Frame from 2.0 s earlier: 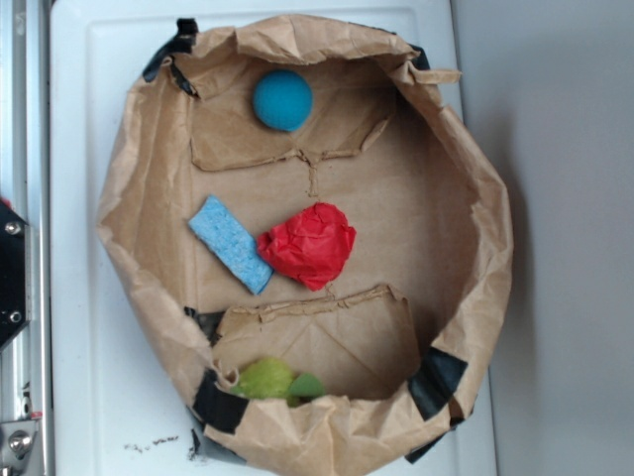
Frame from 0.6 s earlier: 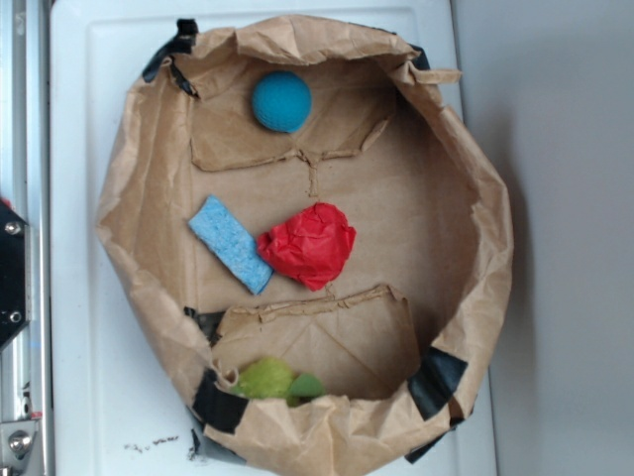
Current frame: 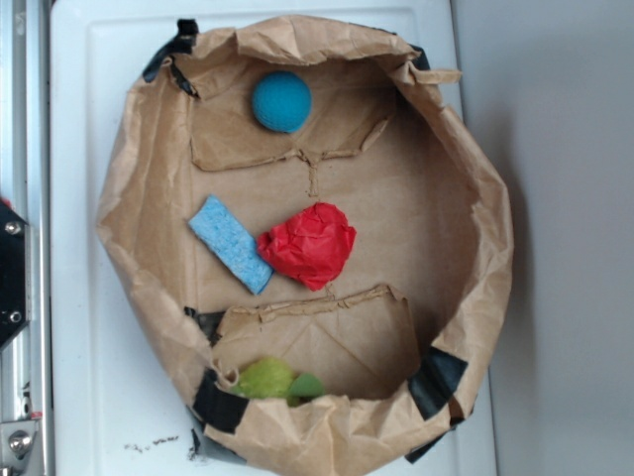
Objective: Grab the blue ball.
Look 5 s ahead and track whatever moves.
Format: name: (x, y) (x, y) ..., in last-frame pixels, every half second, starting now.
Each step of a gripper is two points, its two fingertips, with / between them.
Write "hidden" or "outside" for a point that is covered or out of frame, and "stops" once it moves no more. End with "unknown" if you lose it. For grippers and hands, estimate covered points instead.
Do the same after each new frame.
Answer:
robot's right gripper: outside (187, 248)/(183, 385) (386, 295)/(356, 408) (386, 292)/(355, 403) (448, 246)/(360, 313) (398, 210)/(294, 245) (354, 177)/(256, 206) (353, 143)/(260, 177) (353, 144)/(260, 177) (359, 136)/(272, 166) (378, 132)/(294, 154)

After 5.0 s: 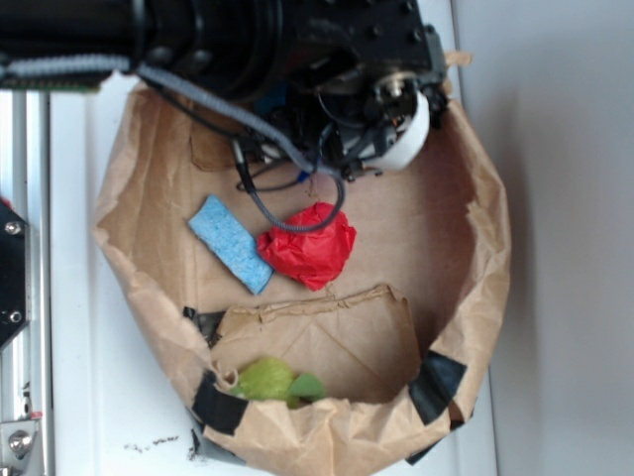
robot's right gripper: (378, 132)/(294, 154) (373, 129)/(293, 147) (357, 131)/(304, 144) (343, 132)/(314, 141) (331, 119)/(278, 133) (296, 101)/(202, 120) (297, 101)/(211, 123) (289, 112)/(237, 128) (296, 140)/(270, 149) (304, 144)/(281, 152) (317, 105)/(290, 112)

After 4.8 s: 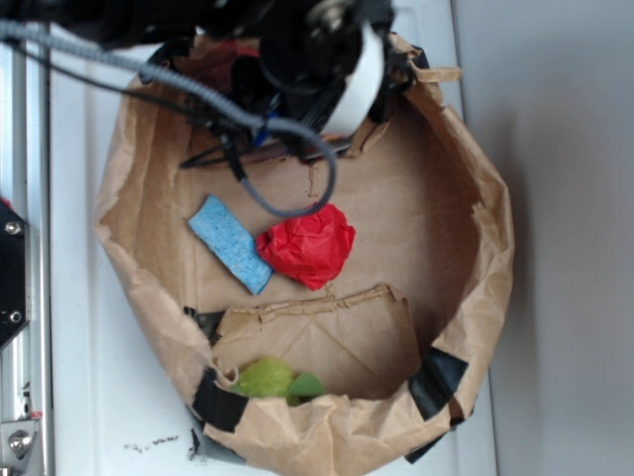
blue crocheted ball: hidden hidden (279, 106) hidden hidden hidden hidden hidden (304, 119) (305, 117) (301, 112)
robot's right gripper: (312, 132)/(287, 140) (319, 79)/(291, 86) (328, 80)/(300, 88) (319, 83)/(279, 95) (340, 85)/(256, 109) (330, 96)/(248, 120) (329, 102)/(250, 126) (315, 107)/(259, 126) (325, 115)/(273, 130) (336, 117)/(276, 132) (331, 86)/(274, 129)

